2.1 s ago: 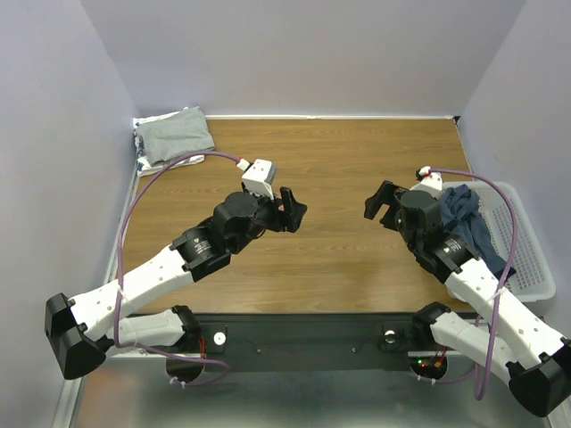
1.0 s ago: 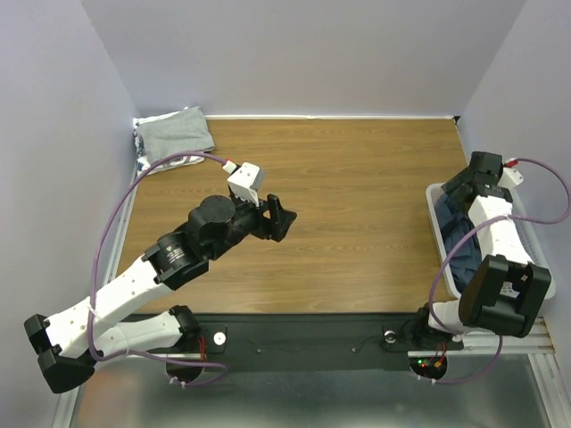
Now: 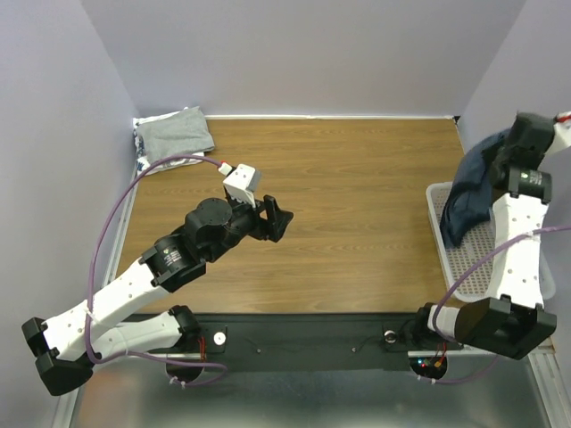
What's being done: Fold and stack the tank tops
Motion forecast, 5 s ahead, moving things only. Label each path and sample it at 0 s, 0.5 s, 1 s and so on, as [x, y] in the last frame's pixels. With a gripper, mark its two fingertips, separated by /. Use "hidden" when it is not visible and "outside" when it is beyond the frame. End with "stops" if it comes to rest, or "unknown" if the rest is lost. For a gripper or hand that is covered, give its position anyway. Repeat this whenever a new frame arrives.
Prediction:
dark blue tank top: [475, 185] [451, 103] [278, 215] [270, 213] stops
robot's left gripper: [266, 204]/[292, 214] [254, 197]/[281, 203] [242, 196]/[268, 194] [232, 223]/[253, 213] [243, 217]/[261, 207] [259, 211]/[275, 203] [274, 213]/[287, 206] [280, 224]/[292, 216] [286, 219]/[296, 212] [291, 215]/[292, 214] [285, 173]/[285, 173]
robot's right gripper: [496, 152]/[496, 152] [464, 70]/[464, 70] [307, 151]/[324, 155] [290, 212]/[307, 211] [292, 217]/[302, 217] [290, 218]/[300, 218] [295, 209]/[295, 209] [310, 207]/[311, 207] [315, 209]/[316, 209] [317, 212]/[318, 212] [314, 217]/[319, 217]

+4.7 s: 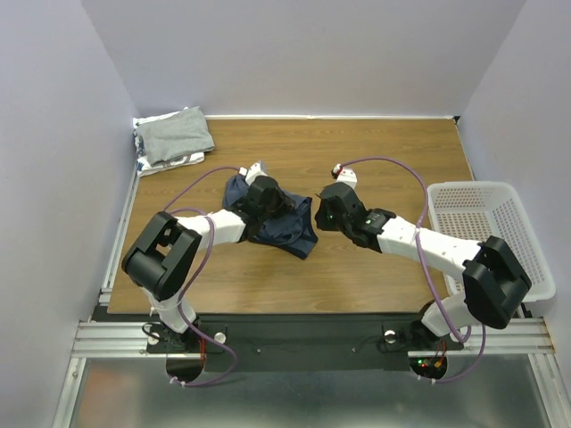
dark blue tank top: [270, 213] [271, 209] [265, 202] [261, 198] [260, 196] [260, 196] [261, 198] [265, 209] [267, 214] stops
robot's left gripper: [292, 201]/[292, 201] [280, 156]/[280, 156] [261, 139]/[261, 139] [249, 132]/[249, 132] [240, 124]/[240, 124] [239, 124]/[239, 124] [234, 122]/[234, 122] [228, 133]/[228, 133] [234, 153]/[234, 153] stops
robot's right gripper: [317, 215]/[319, 215] [310, 219]/[318, 220] [301, 226]/[309, 226] [296, 219]/[305, 220] [294, 227]/[304, 228] [293, 227]/[300, 228] [300, 220]/[300, 220] [318, 231]/[320, 231] [318, 238]/[328, 240] [312, 235]/[322, 236] [312, 235]/[322, 237]

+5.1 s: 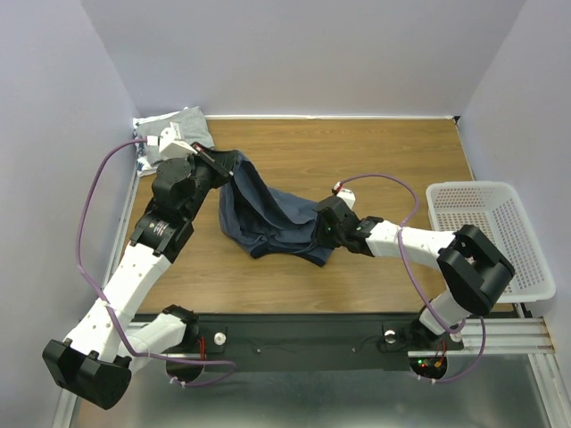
dark blue tank top: [267, 215] [267, 215] [267, 214] [269, 203] [274, 159] [296, 134] [294, 139] [286, 134] [316, 68] [313, 114] [306, 159]
robot's left gripper: [234, 152]/[234, 152] [234, 152]/[234, 152] [233, 152]/[233, 152] [221, 142]/[221, 142] [171, 76]/[171, 76] [129, 38]/[129, 38] [124, 28]/[124, 28] [198, 0]/[198, 0] outside [218, 68]/[218, 68] [228, 174]/[228, 174]
robot's right gripper: [312, 235]/[322, 237] [315, 239]/[324, 241] [319, 239]/[319, 240] [325, 212]/[325, 212] [386, 105]/[386, 105] [500, 27]/[500, 27] [488, 14]/[488, 14] [410, 13]/[410, 13] outside [428, 78]/[428, 78] [395, 184]/[395, 184]

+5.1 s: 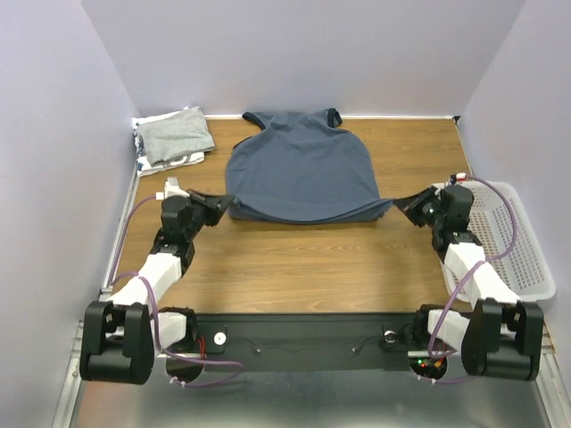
dark blue tank top: [303, 171] [303, 182] [304, 192] [304, 193] [302, 193] [302, 194] [302, 195] [302, 195] [303, 197] [306, 201] [306, 202]
robot's left gripper: [230, 196]/[230, 196] [218, 223]/[218, 223] [221, 235]/[221, 235] [221, 242]/[223, 238] [208, 228]/[216, 218] [221, 221]/[229, 212] [235, 220]/[243, 212] [240, 224]/[247, 217] [242, 232]/[247, 227] [242, 230]/[247, 226] [231, 213]/[239, 206]
robot's right gripper: [394, 200]/[394, 200] [395, 230]/[395, 230] [392, 229]/[403, 240] [370, 241]/[381, 249] [366, 243]/[377, 250] [368, 248]/[385, 258] [380, 249]/[401, 265] [367, 233]/[380, 241] [329, 256]/[340, 259] [349, 266]/[359, 271] [346, 268]/[357, 272]

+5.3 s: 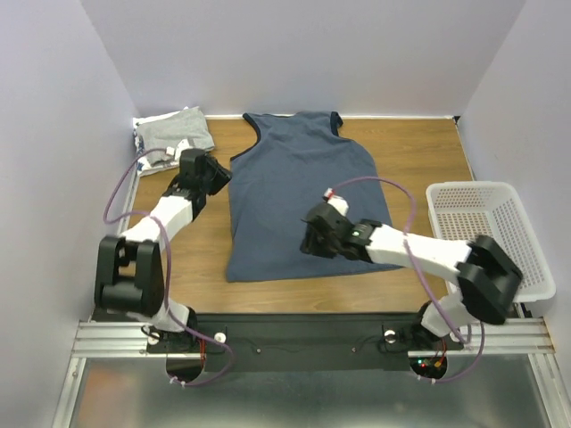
robot's left gripper: [224, 179]/[231, 173] [234, 185]/[241, 181] [230, 180]/[237, 177] [226, 172]/[235, 168] [218, 176]/[225, 172] [222, 177]/[228, 174] [226, 176]/[226, 176] [225, 175]/[225, 174] [225, 174]/[225, 174] [223, 170]/[223, 170] [220, 168]/[223, 167]
robot's right gripper: [301, 247]/[313, 249] [282, 263]/[294, 263] [295, 269]/[307, 269] [281, 261]/[296, 259] [234, 292]/[246, 285] [248, 286]/[252, 284] [262, 285]/[263, 285] [241, 281]/[247, 277] [246, 288]/[249, 286] [255, 282]/[255, 282] [249, 282]/[252, 280]

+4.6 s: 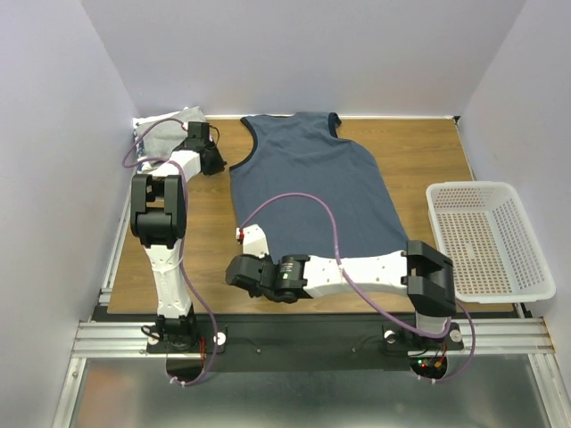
robot's left gripper: [222, 169]/[222, 169] [219, 173]/[225, 169] [219, 180]/[227, 176] [223, 179]/[233, 174] [230, 175]/[231, 175] [229, 174]/[229, 174] stops
robot's right gripper: [253, 279]/[253, 279] [254, 285]/[259, 283] [253, 280]/[259, 277] [240, 276]/[245, 273] [241, 287]/[246, 284] [251, 290]/[258, 285] [250, 292]/[260, 286] [245, 293]/[256, 287] [243, 302]/[252, 295] [244, 299]/[252, 293] [243, 295]/[250, 290]

